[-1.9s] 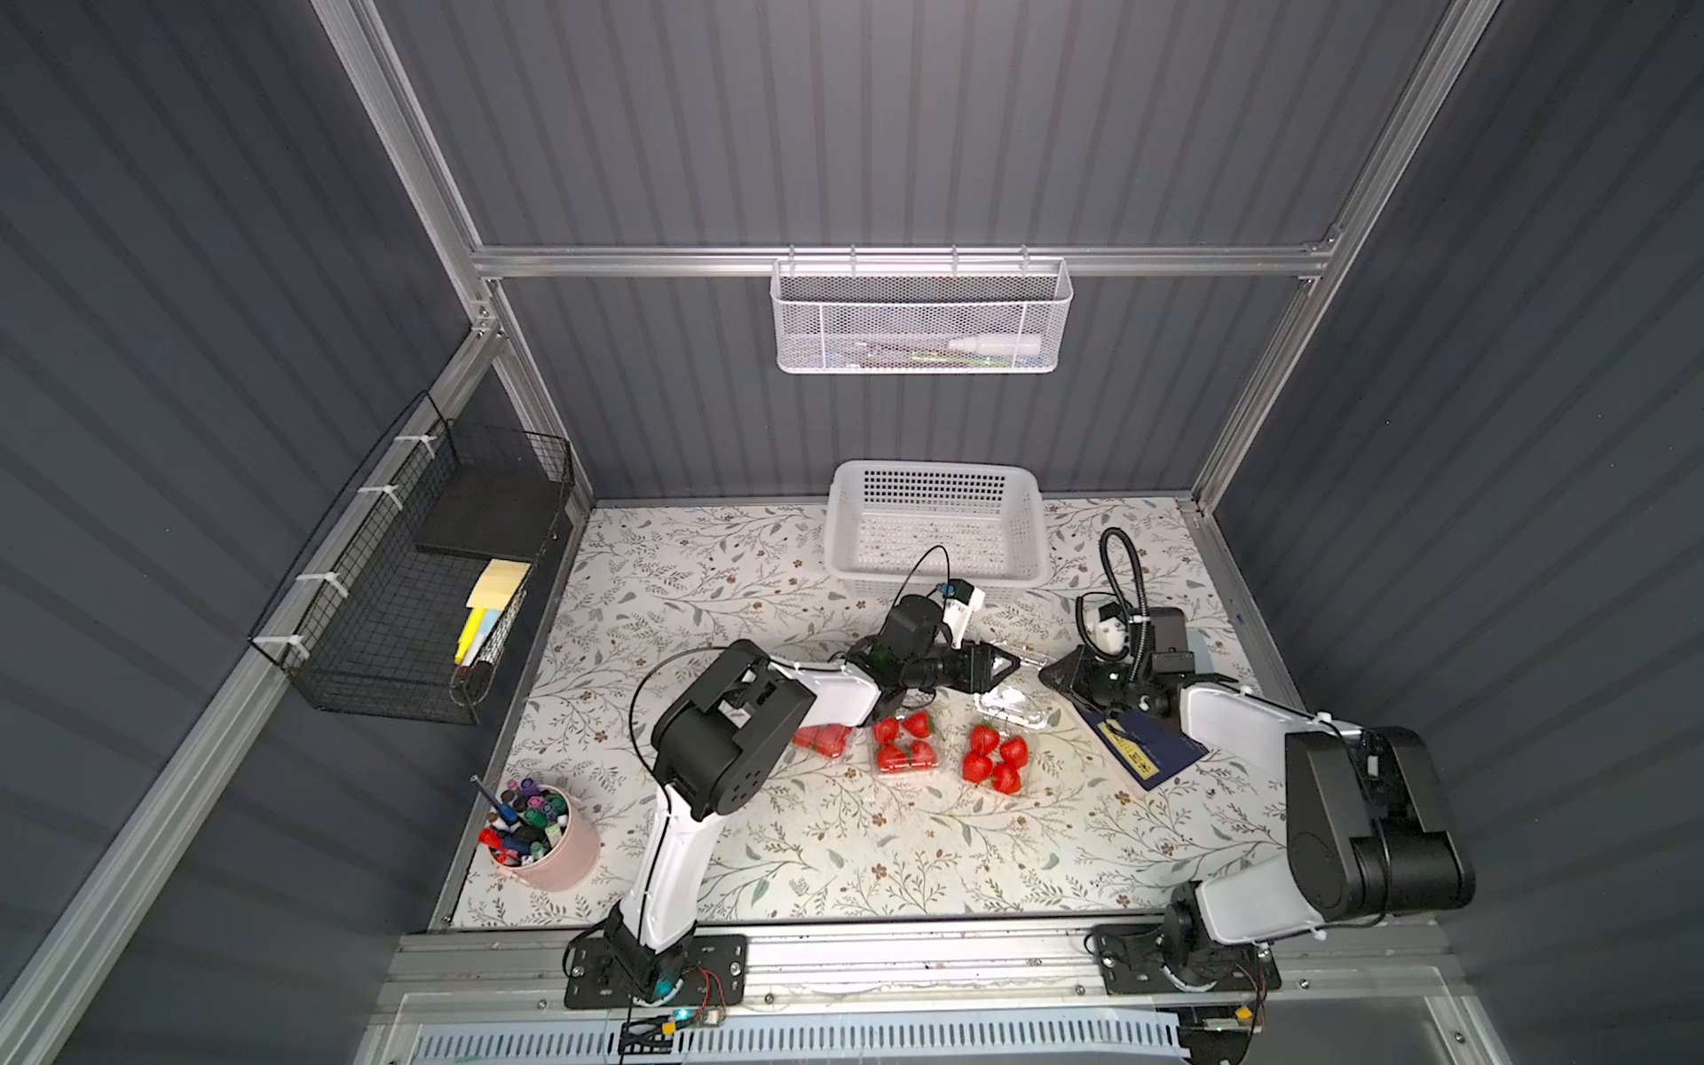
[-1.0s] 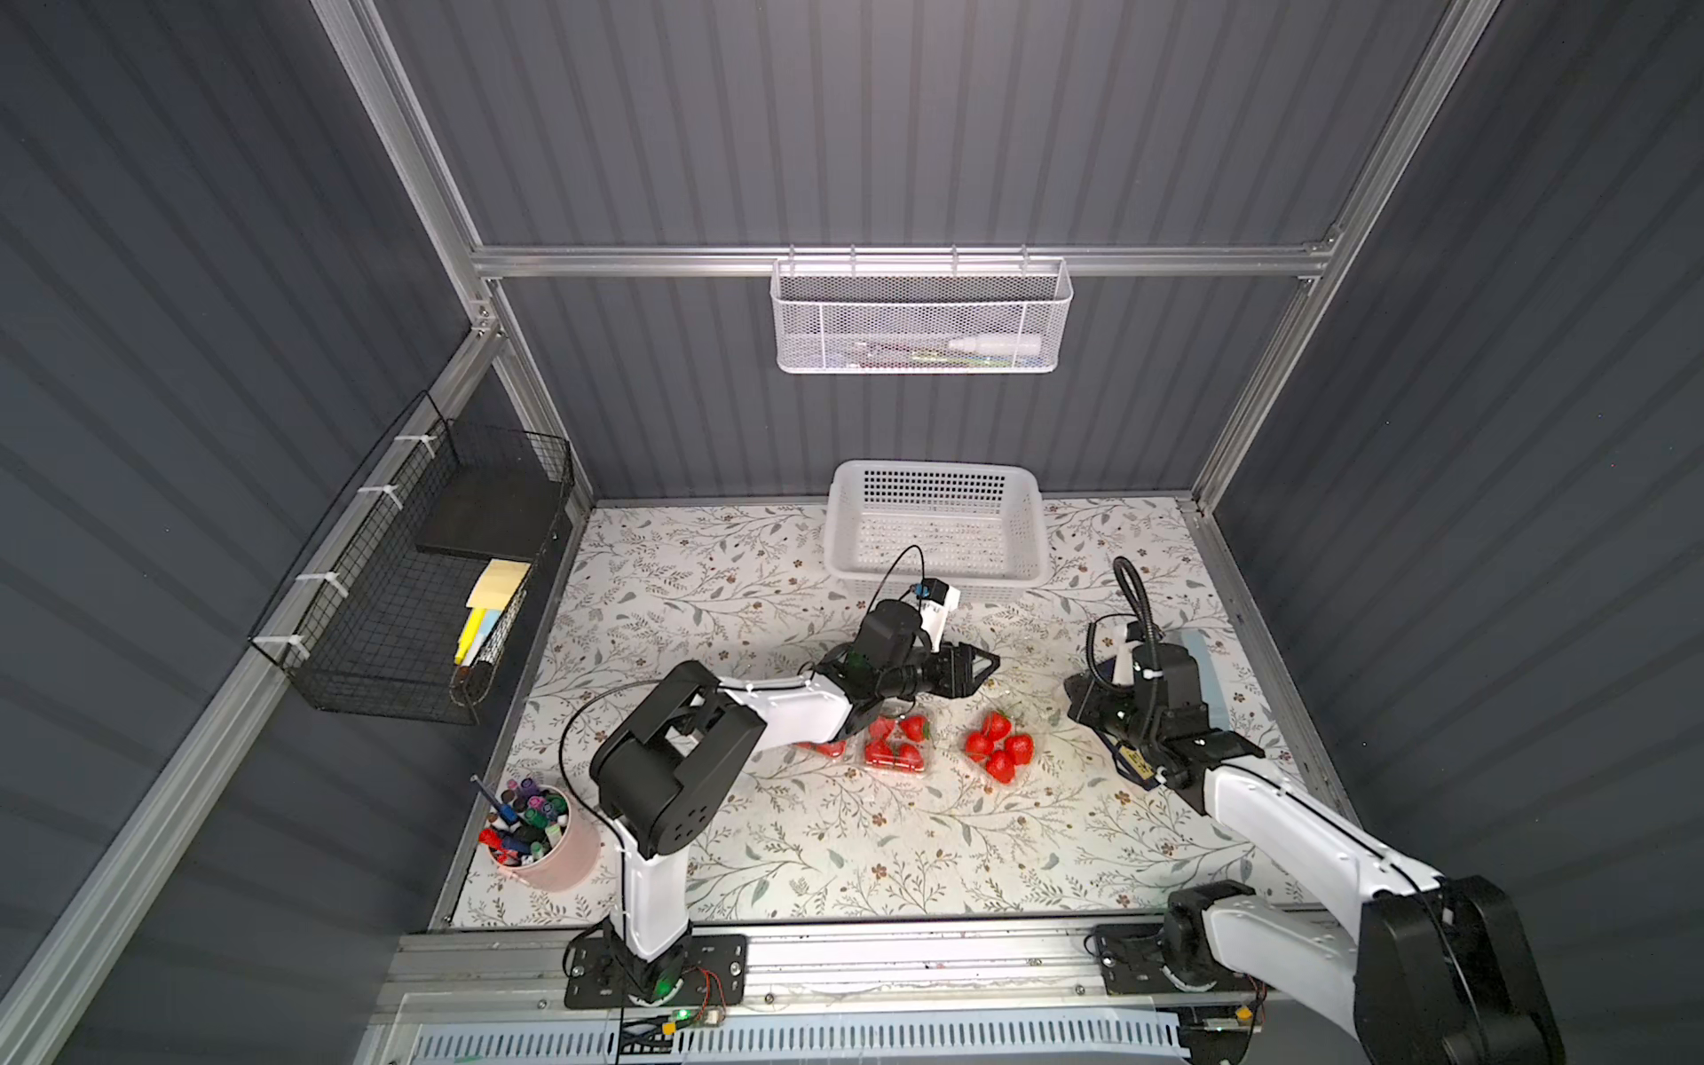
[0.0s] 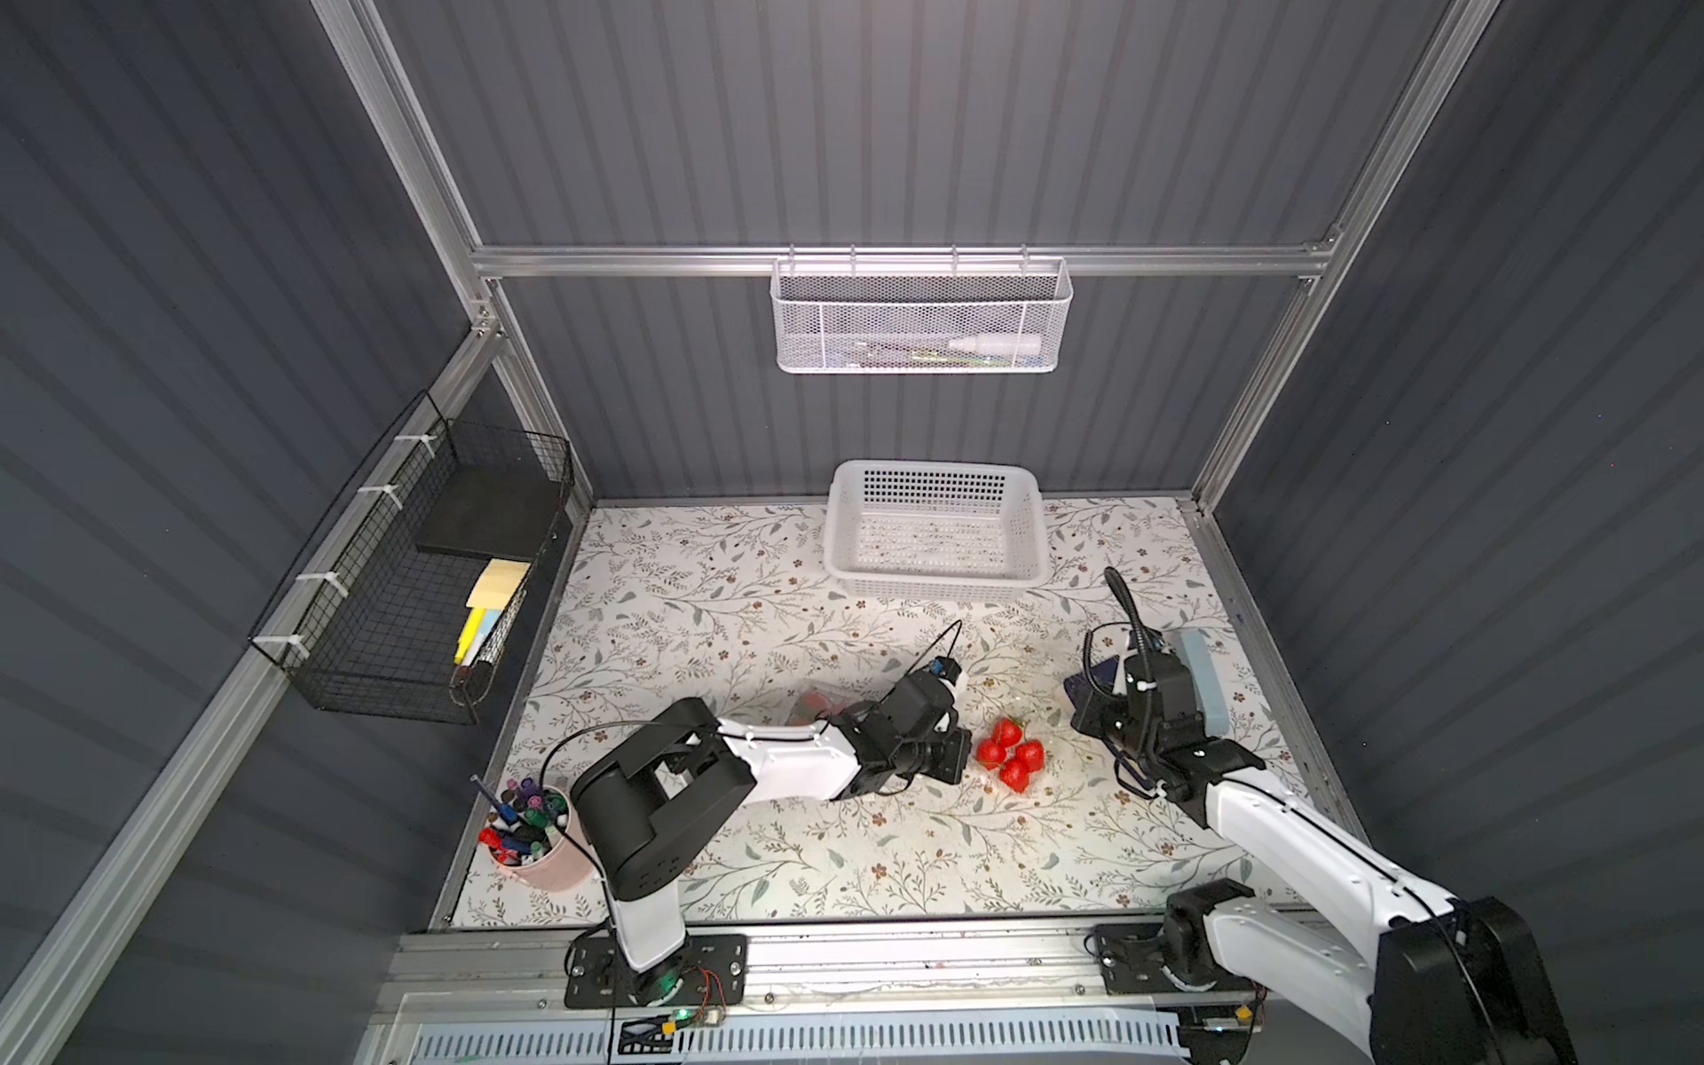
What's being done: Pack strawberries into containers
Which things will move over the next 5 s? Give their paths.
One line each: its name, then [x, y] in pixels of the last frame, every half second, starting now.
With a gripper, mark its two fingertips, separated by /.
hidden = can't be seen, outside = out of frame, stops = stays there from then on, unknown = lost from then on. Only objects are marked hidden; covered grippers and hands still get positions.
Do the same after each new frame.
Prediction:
clear strawberry clamshell container: [1012, 740] [1012, 742] [1012, 743] [1014, 743] [1016, 742] [1019, 741] [1014, 740] [1010, 742] [1003, 751] [995, 766] [989, 772]
left gripper: [972, 745]/[964, 767] [978, 752]/[970, 771] [986, 766]/[978, 783] [1001, 757]/[993, 775] [1001, 756]/[993, 775] [997, 760]/[989, 779] [998, 753]/[991, 772] [974, 728]/[966, 749] [959, 712]/[953, 734] [945, 679]/[939, 699] [953, 659]/[950, 671]
right gripper: [1076, 703]/[1076, 724] [1076, 703]/[1076, 726] [1076, 703]/[1076, 727] [1076, 703]/[1076, 727] [1076, 703]/[1076, 727] [1076, 703]/[1076, 727] [1076, 703]/[1076, 727] [1072, 709]/[1072, 733] [1061, 728]/[1061, 752] [1038, 750]/[1040, 774] [1023, 764]/[1026, 788]

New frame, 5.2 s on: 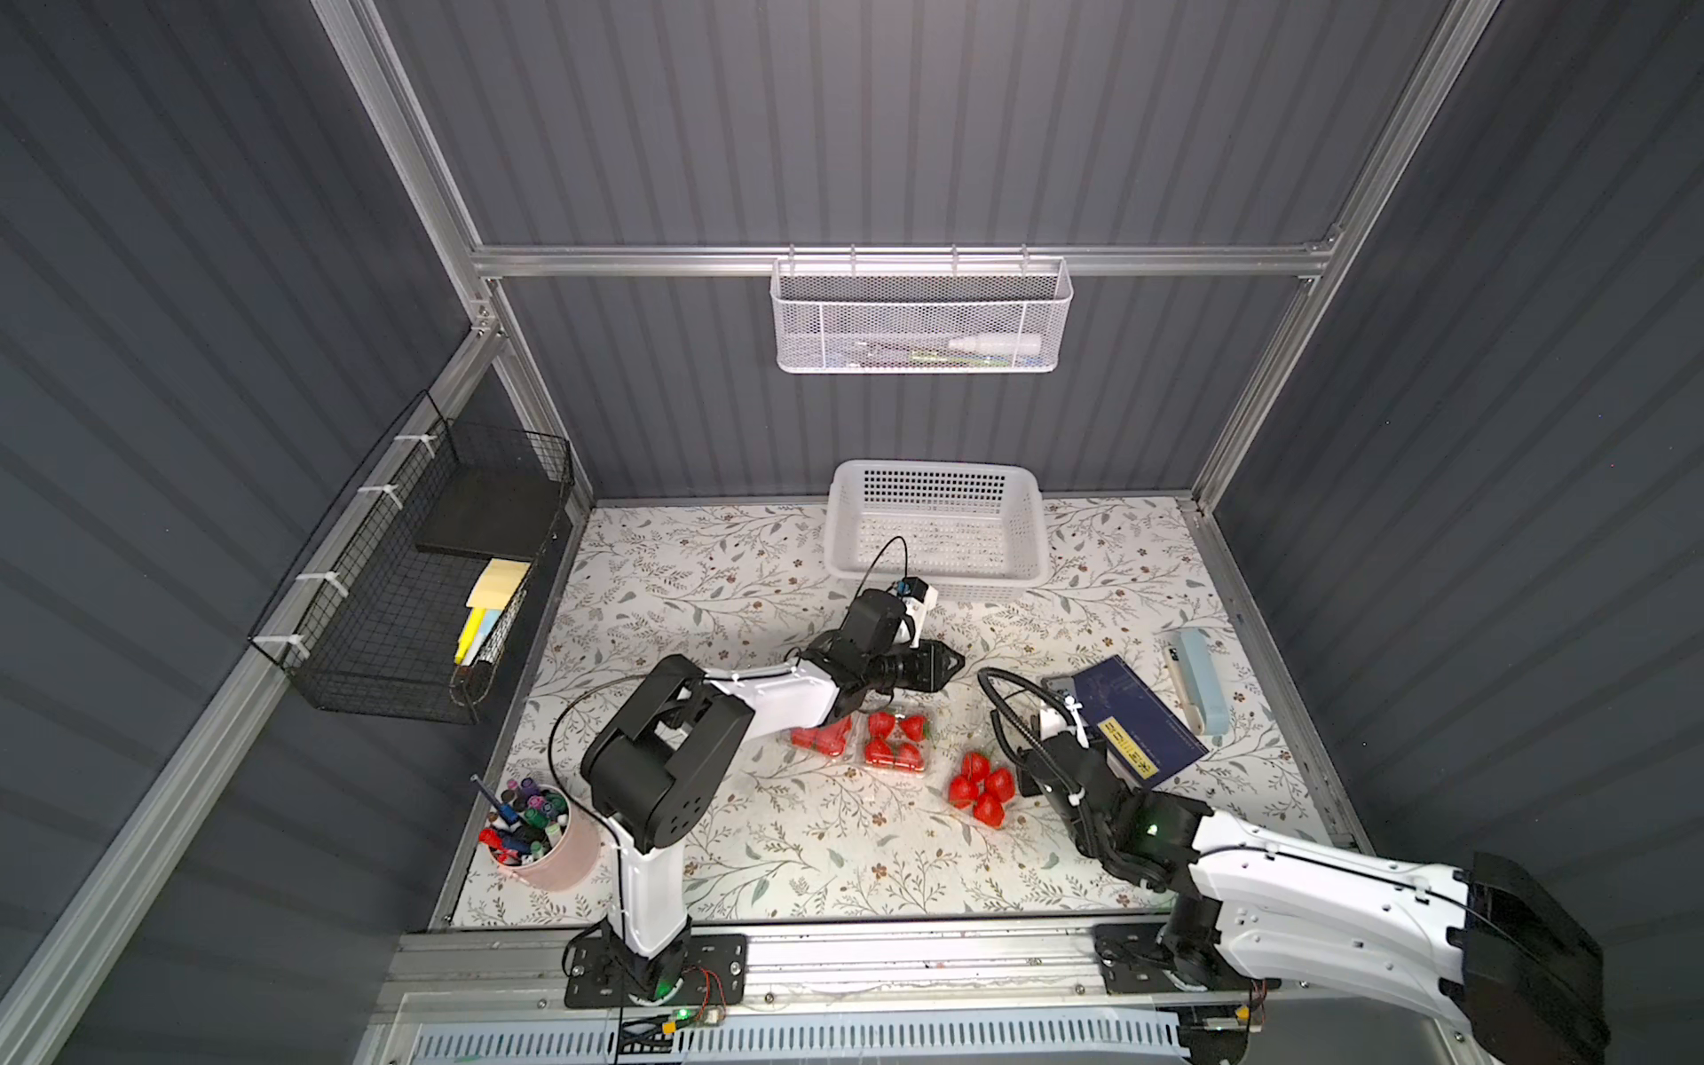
left gripper: [964, 658]/[961, 666] [981, 646]/[978, 654] [995, 646]/[992, 654] [1006, 657]/[1003, 665] [1014, 670]/[1011, 678] [1020, 677]/[1017, 685] [1020, 681]/[1017, 689] stops
right gripper: [1020, 767]/[1022, 791] [1012, 761]/[1017, 785] [1006, 758]/[1011, 783] [1001, 756]/[1006, 783] [1005, 760]/[1010, 786] [1009, 765]/[1014, 792] [1007, 769]/[1014, 795] [1004, 767]/[1012, 794] [1004, 771]/[1012, 798] [1008, 789]/[1014, 816] [1009, 818]/[1016, 848]

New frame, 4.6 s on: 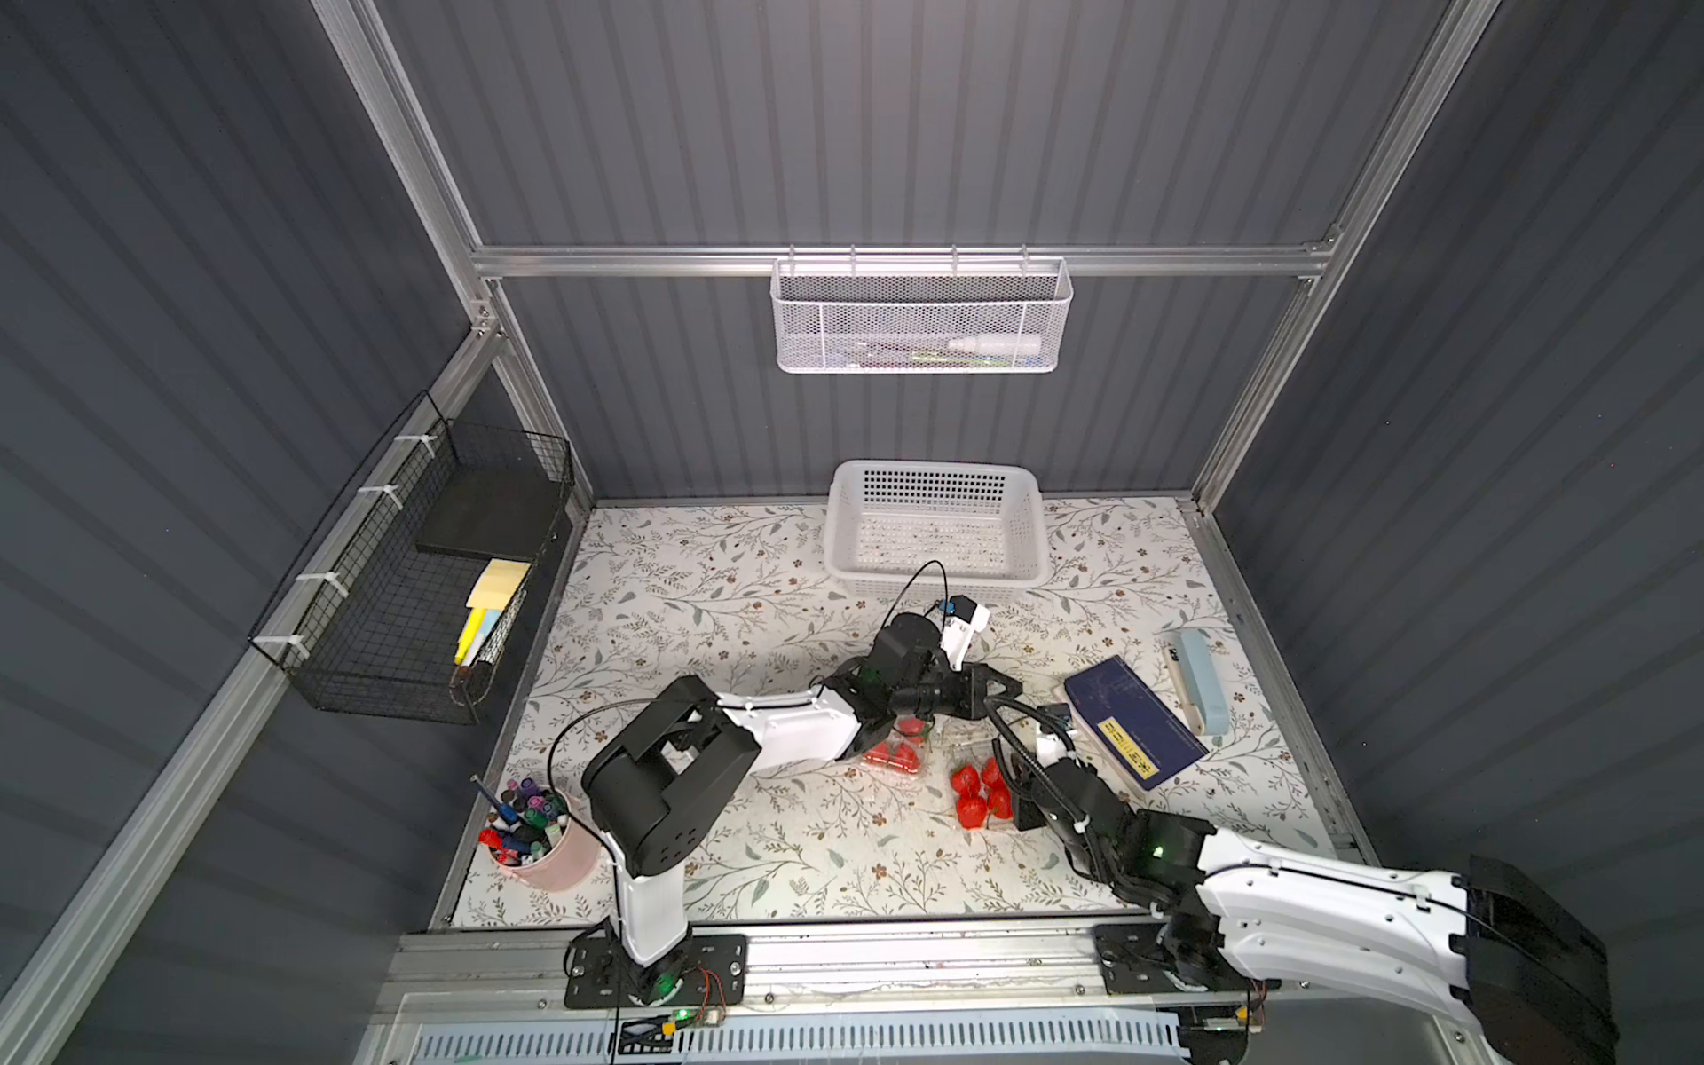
left gripper: [1022, 684]/[1020, 692] [1027, 693]/[1024, 701] [1026, 695]/[1023, 703] [1025, 697]/[1022, 704] [1025, 702]/[1022, 710] [1025, 722]/[1022, 730] [1020, 742]/[1017, 750] [1020, 738]/[1017, 746] [1021, 723]/[1019, 731] [1019, 710]/[1016, 718] [1009, 707]/[1007, 715]
right gripper: [1009, 793]/[1014, 820] [1009, 824]/[1017, 856] [1006, 856]/[1015, 889] [1001, 868]/[1010, 901] [1002, 849]/[1008, 878] [1006, 822]/[1009, 851] [1011, 798]/[1019, 837] [1014, 786]/[1020, 821] [1011, 769]/[1016, 789] [1007, 760]/[1012, 769] [1001, 755]/[1007, 763]

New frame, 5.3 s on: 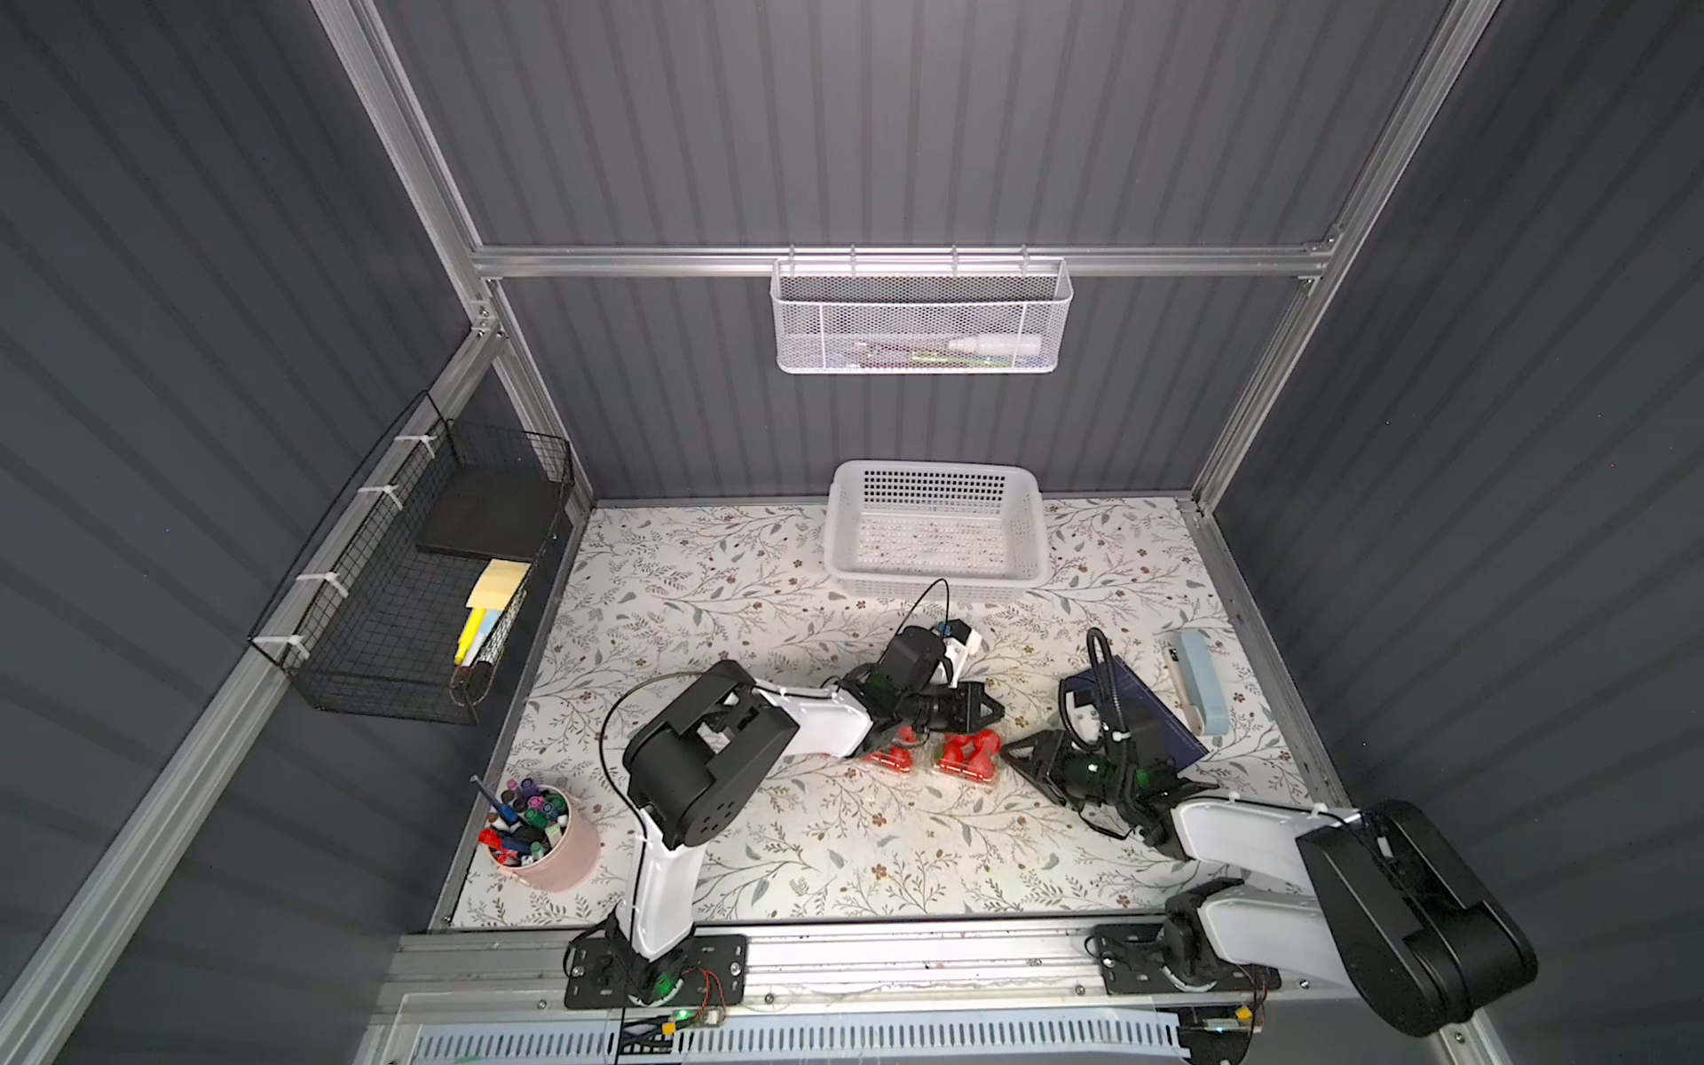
clear strawberry clamshell container: [969, 756] [966, 762] [963, 768] [961, 774] [959, 781] [955, 791] [949, 801] stops
left gripper: [1004, 708]/[1001, 716] [998, 712]/[995, 720] [992, 716]/[989, 724] [986, 717]/[983, 727] [983, 716]/[980, 725] [986, 713]/[982, 721] [980, 705]/[975, 715] [966, 725]/[960, 739] [950, 793]/[945, 809] [962, 801]/[954, 817] [964, 799]/[958, 815]
right gripper: [998, 748]/[1004, 756] [994, 741]/[1000, 750] [990, 734]/[996, 744] [988, 726]/[993, 737] [990, 743]/[995, 752] [987, 752]/[992, 761] [984, 762]/[989, 772] [983, 773]/[988, 781] [983, 775]/[988, 783] [981, 776]/[987, 784] [977, 790]/[982, 798]

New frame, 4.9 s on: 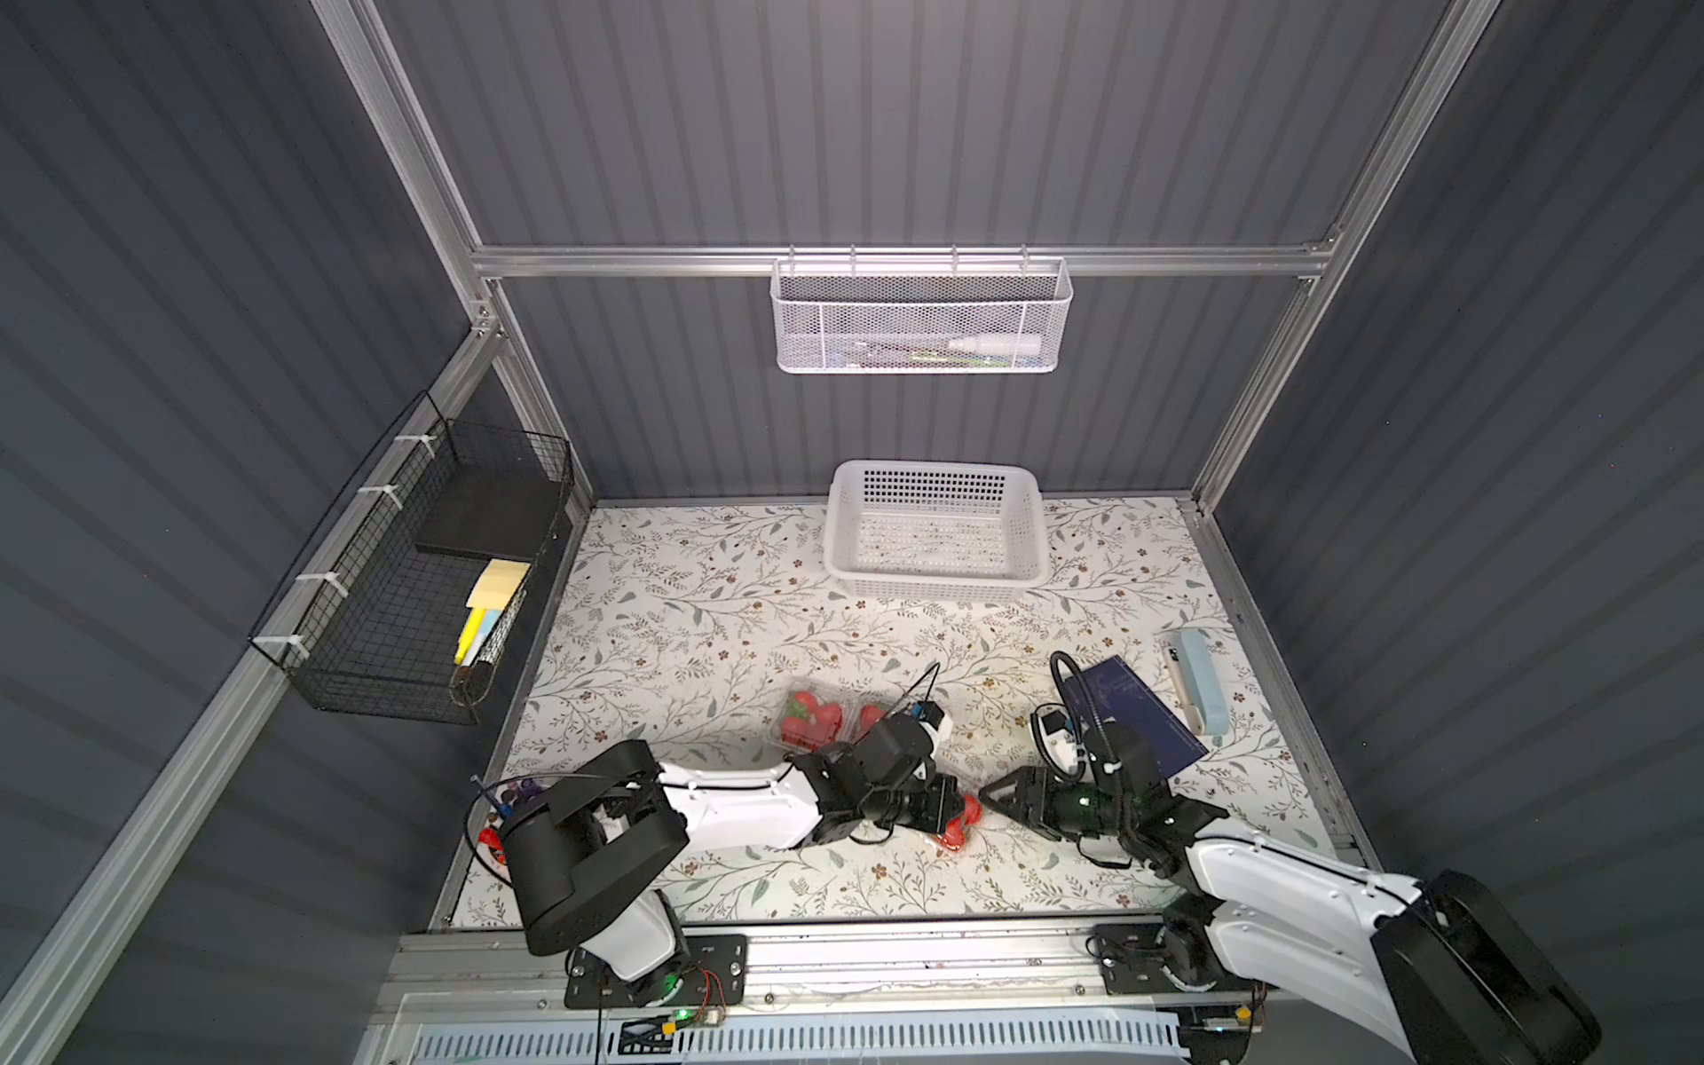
clear strawberry clamshell container: [948, 812] [948, 812] [950, 806] [958, 790] [969, 775] stops
left gripper: [964, 799]/[958, 815] [964, 799]/[958, 815] [962, 791]/[956, 807] [957, 756]/[952, 772] [935, 733]/[930, 749] [951, 734]/[945, 747] [964, 770]/[959, 784] [971, 777]/[966, 791] [972, 782]/[967, 795] [961, 737]/[956, 760] [886, 564]/[893, 627]
right gripper: [977, 791]/[983, 799] [975, 788]/[980, 796] [978, 782]/[984, 790] [980, 747]/[985, 756] [975, 713]/[980, 724] [998, 768]/[1004, 778] [998, 785]/[1004, 795] [998, 783]/[1004, 794] [998, 783]/[1004, 793] [1001, 763]/[1009, 781] [1027, 671]/[1043, 718]

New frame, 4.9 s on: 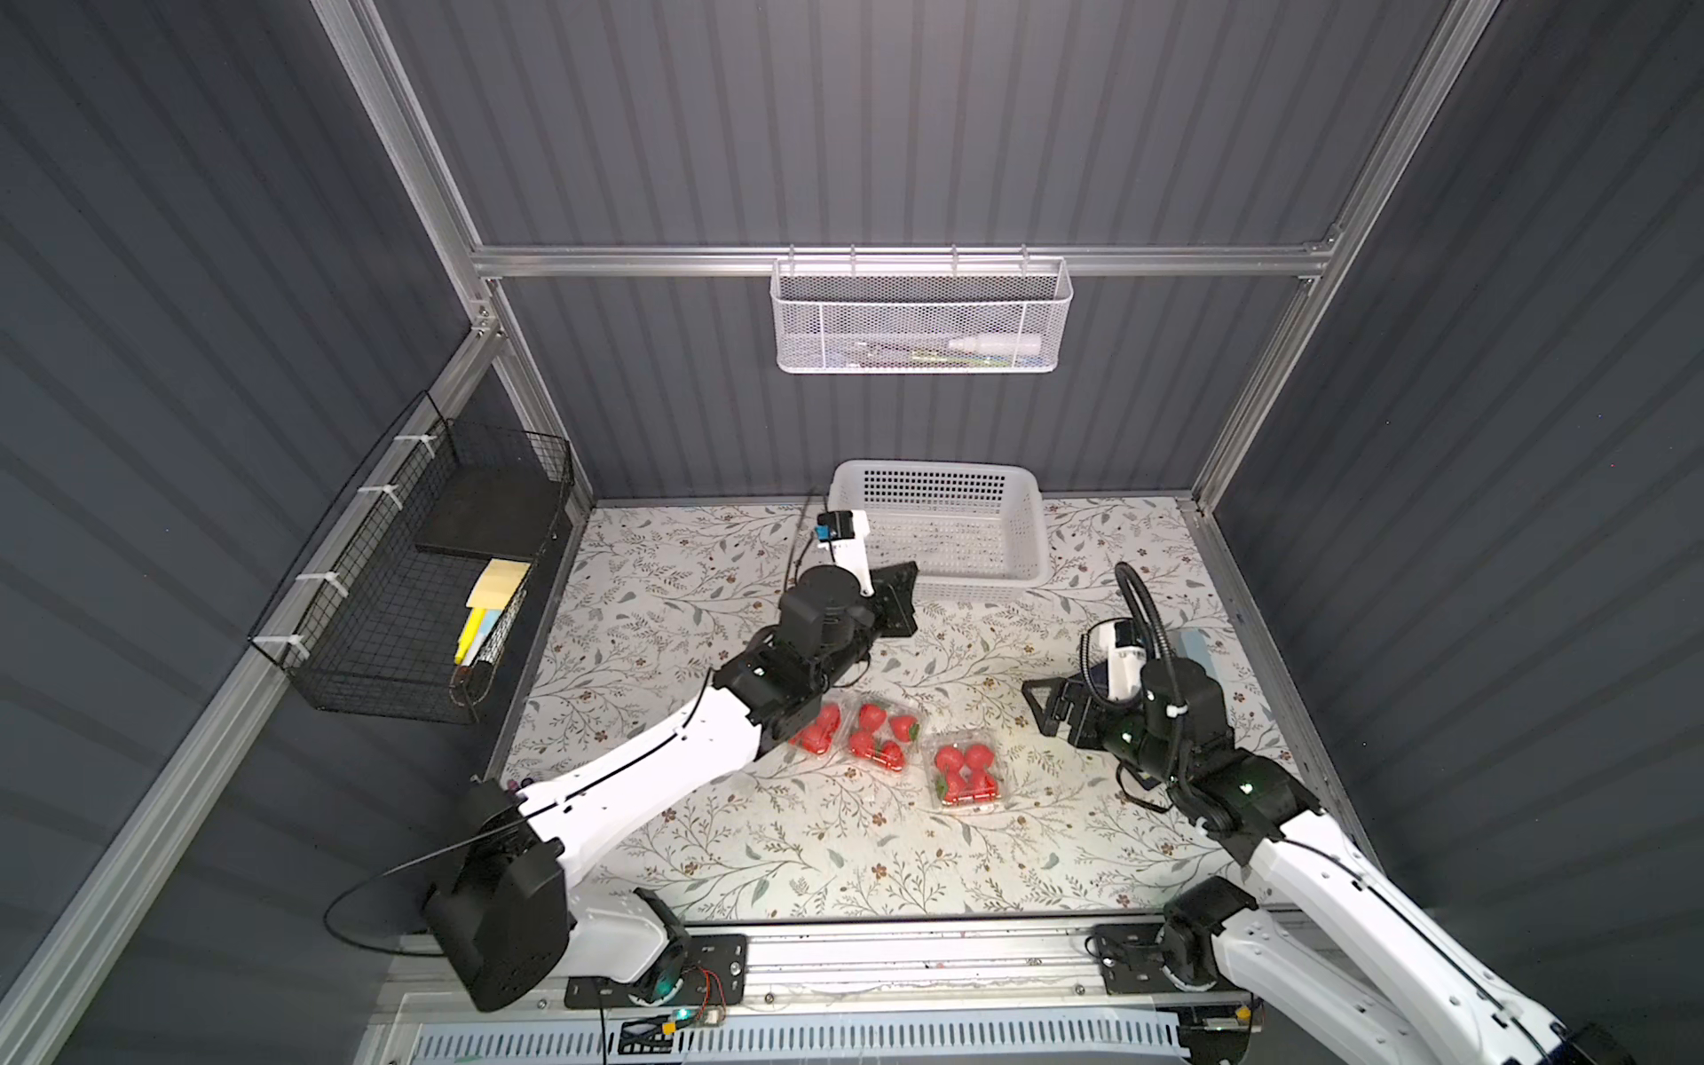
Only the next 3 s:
left gripper: [916, 564]/[913, 626] [767, 562]/[812, 634] [655, 610]/[706, 655] [650, 586]/[692, 636] [647, 572]/[690, 628] [672, 582]/[706, 639] [698, 591]/[721, 650]
right gripper: [1022, 684]/[1041, 732] [1046, 618]/[1049, 660] [1062, 599]/[1068, 655] [1086, 591]/[1081, 652] [1108, 618]/[1097, 668] stops

